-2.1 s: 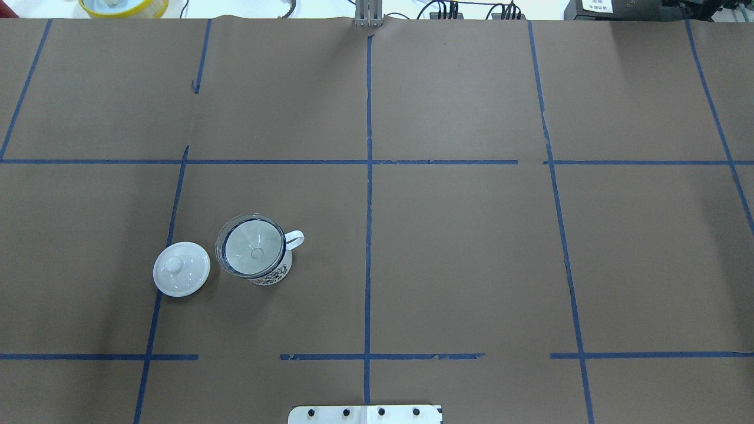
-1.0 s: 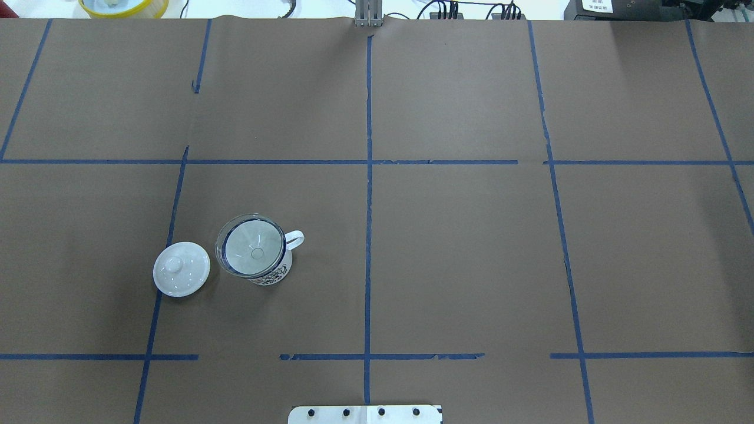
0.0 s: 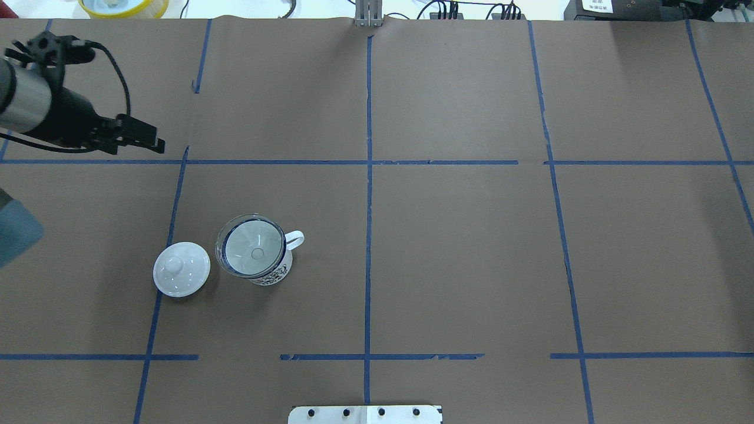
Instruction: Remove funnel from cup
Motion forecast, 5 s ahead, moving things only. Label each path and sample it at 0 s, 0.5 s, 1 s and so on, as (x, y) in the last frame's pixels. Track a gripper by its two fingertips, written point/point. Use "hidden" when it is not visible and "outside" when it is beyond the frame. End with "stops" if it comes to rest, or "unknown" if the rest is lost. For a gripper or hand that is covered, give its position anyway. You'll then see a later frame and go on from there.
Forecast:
clear glass funnel: (251, 246) (251, 246) (251, 246) (251, 246) (245, 240) (232, 224) (224, 185) (250, 126) (254, 104) (244, 110) (247, 109)
robot's left gripper: (118, 147)/(161, 147) (214, 189)/(264, 182) (245, 221)/(295, 216) (259, 236)/(303, 233) (277, 239)/(289, 238) (277, 235)/(279, 235) (256, 171)/(258, 170) (274, 88)/(275, 86) (248, 79)/(248, 78) (240, 87)/(241, 84) (233, 80)/(251, 47)

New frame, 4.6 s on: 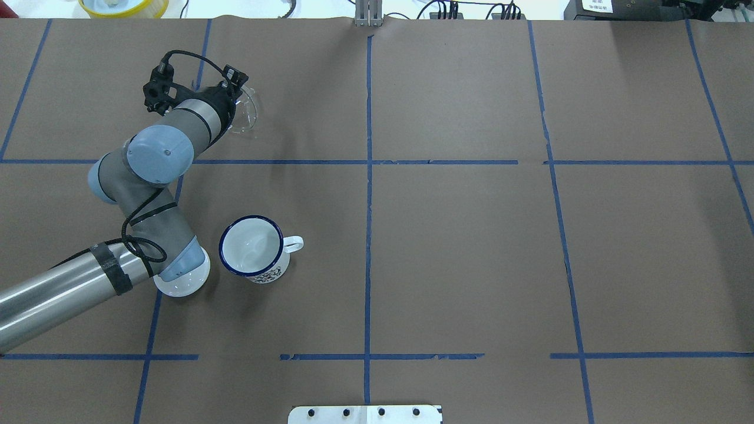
robot's left gripper: (240, 86)/(243, 78) (228, 84)/(248, 48) (162, 140)/(204, 124) (126, 178)/(178, 177) (136, 226)/(184, 228) (148, 258)/(193, 258) (149, 267)/(194, 266) (151, 265)/(191, 265) (161, 264)/(186, 264) (164, 263)/(185, 263) (164, 259)/(181, 258)

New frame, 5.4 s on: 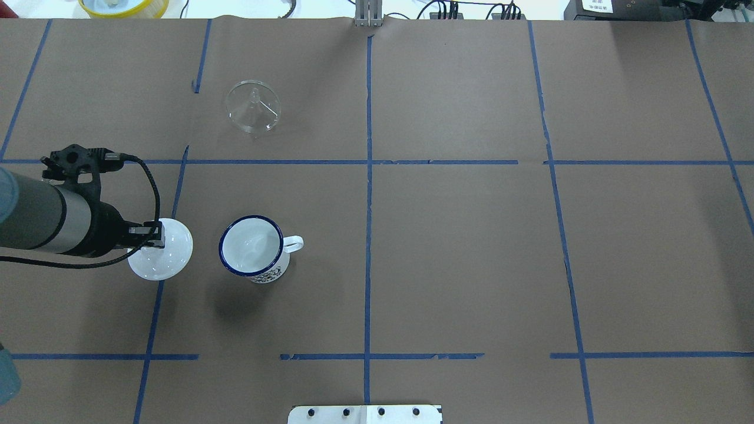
white lid with knob: (160, 249) (206, 231) (249, 226) (249, 236) (249, 245) (251, 251) (250, 250) stops
robot's left gripper: (144, 242)/(163, 241) (193, 222)/(214, 219) (233, 218)/(253, 215) (239, 230)/(258, 227) (234, 234)/(253, 231) (237, 242)/(256, 239) (236, 244)/(256, 241) (223, 245)/(268, 239) (197, 220)/(250, 215) (74, 146)/(128, 155) outside

